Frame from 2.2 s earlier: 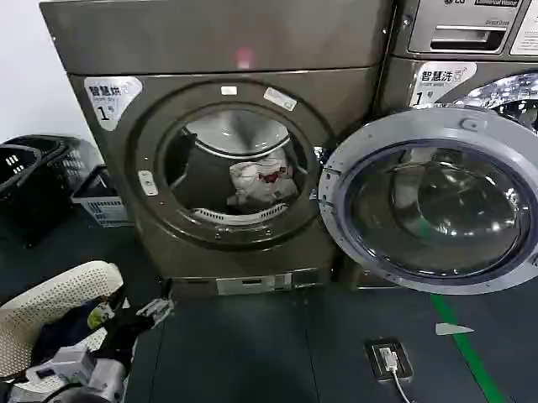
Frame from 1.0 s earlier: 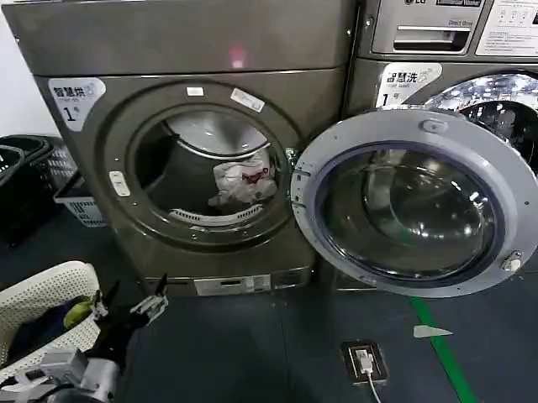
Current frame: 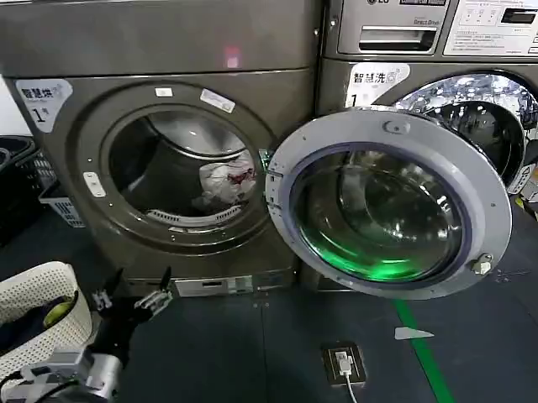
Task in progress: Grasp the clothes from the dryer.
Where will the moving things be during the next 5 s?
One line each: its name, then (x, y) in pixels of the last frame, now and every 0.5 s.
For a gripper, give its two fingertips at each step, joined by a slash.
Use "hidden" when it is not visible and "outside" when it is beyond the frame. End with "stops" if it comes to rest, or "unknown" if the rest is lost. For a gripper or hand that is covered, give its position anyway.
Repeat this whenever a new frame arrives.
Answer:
white garment with red print: (227, 182) (228, 191) (225, 199) (224, 211) (226, 224) (227, 238) (226, 246) stops
black two-finger gripper: (122, 268)/(169, 266) (121, 266)/(168, 267) (125, 266)/(172, 266) (128, 267)/(176, 269) (130, 268)/(177, 271) (131, 269)/(179, 272) (138, 264)/(184, 268) (153, 241)/(194, 246) (170, 216)/(206, 221) (185, 210)/(217, 212) (192, 220)/(222, 217)

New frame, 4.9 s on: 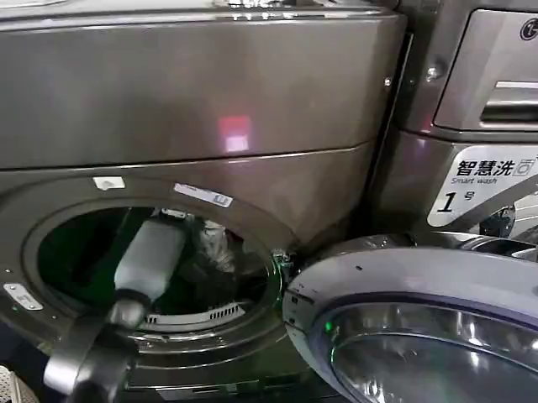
white garment with red print: (224, 248) (227, 250) (227, 251) (229, 253) (230, 254) (232, 257) (230, 255) (219, 246) (208, 237) (204, 235) (203, 235)
black two-finger gripper: (190, 218)/(220, 216) (198, 228)/(227, 220) (206, 247)/(233, 233) (212, 258)/(235, 243) (215, 265)/(235, 250) (220, 265)/(227, 260) (224, 244)/(230, 240) (216, 230)/(222, 227) (207, 216)/(213, 214) (202, 214)/(208, 213) (200, 215)/(206, 213)

